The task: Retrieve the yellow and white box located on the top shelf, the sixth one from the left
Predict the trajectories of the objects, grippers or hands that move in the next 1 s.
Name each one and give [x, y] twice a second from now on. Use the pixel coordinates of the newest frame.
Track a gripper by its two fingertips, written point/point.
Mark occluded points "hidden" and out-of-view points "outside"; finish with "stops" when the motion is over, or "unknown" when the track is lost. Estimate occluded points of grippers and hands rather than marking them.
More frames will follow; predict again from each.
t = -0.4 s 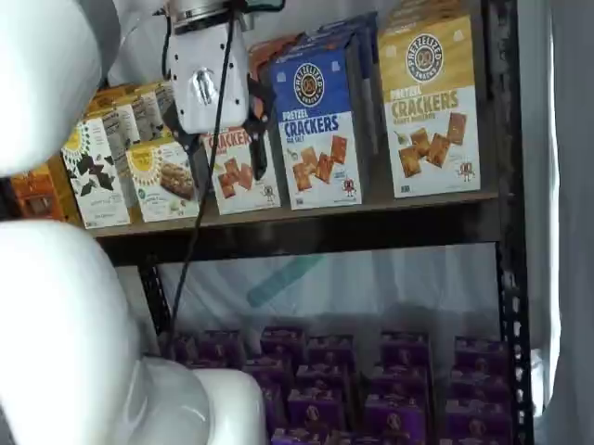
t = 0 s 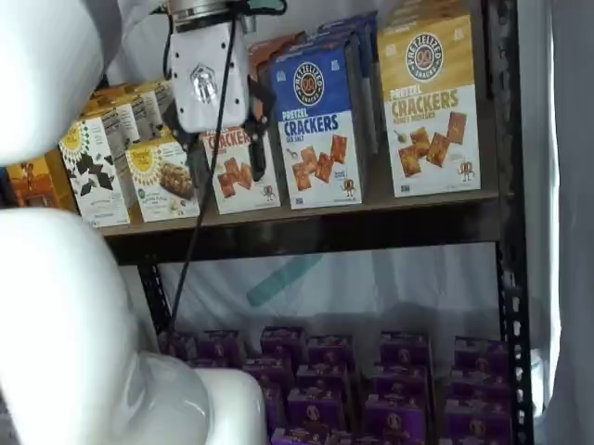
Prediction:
gripper: [203, 181]/[257, 177] [242, 169]/[294, 156] [284, 145]/[337, 130]

